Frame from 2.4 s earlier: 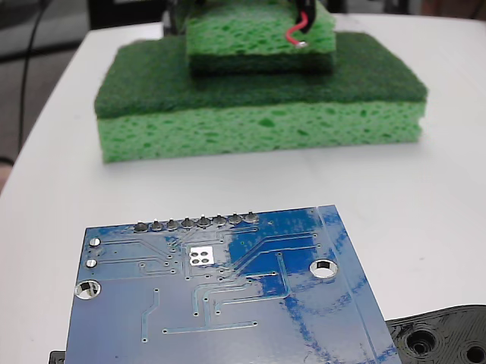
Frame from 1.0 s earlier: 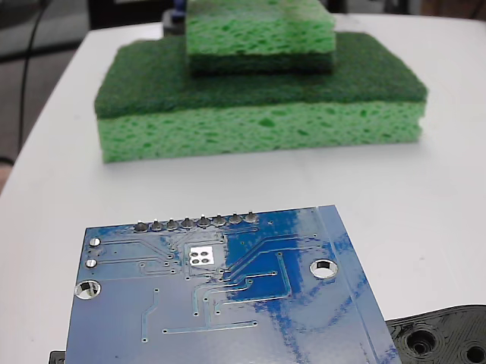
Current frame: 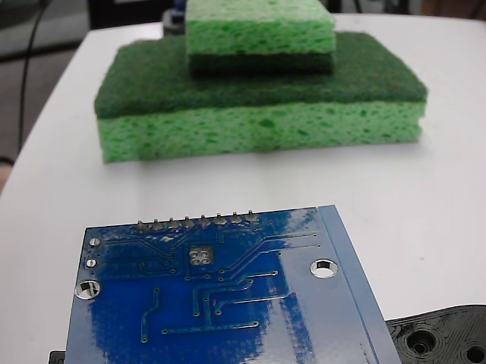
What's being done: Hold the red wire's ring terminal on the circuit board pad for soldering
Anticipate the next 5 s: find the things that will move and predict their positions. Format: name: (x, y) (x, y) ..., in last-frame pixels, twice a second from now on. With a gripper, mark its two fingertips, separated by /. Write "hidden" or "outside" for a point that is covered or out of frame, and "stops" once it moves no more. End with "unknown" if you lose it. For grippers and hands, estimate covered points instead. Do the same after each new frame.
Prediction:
red wire with ring terminal: hidden hidden (193, 112) (191, 133) (190, 153) (192, 172) (195, 184) (194, 192) (186, 197) stops
metal soldering iron: hidden hidden hidden hidden hidden hidden hidden hidden hidden (368, 141) (359, 169)
black robot gripper: outside outside (1, 99)/(208, 63) (1, 117)/(207, 80) (1, 135)/(206, 98) (5, 150)/(207, 115) (9, 162)/(209, 127) (9, 166)/(207, 135) (7, 170)/(201, 142) stops

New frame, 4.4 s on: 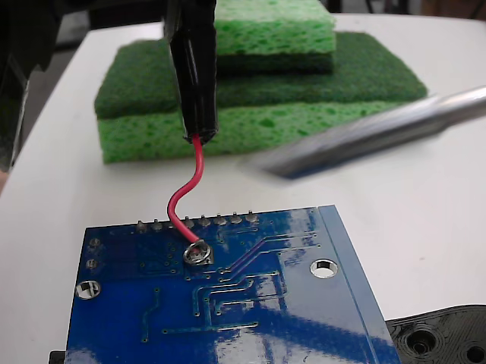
red wire with ring terminal: (183, 197) (183, 197) (183, 197) (183, 198) (188, 194) (190, 96) (233, 40) (283, 49) (281, 43) (271, 33) (272, 30)
metal soldering iron: (370, 135) (361, 163) (352, 192) (350, 199) hidden hidden hidden hidden hidden hidden hidden
black robot gripper: (5, 171)/(199, 143) (5, 171)/(199, 143) (5, 171)/(200, 143) (5, 171)/(200, 143) (9, 167)/(203, 139) (34, 77)/(216, 60) (106, 31)/(259, 25) (161, 44)/(298, 40) (165, 42)/(295, 40) (159, 35)/(287, 35) (160, 33)/(287, 33)

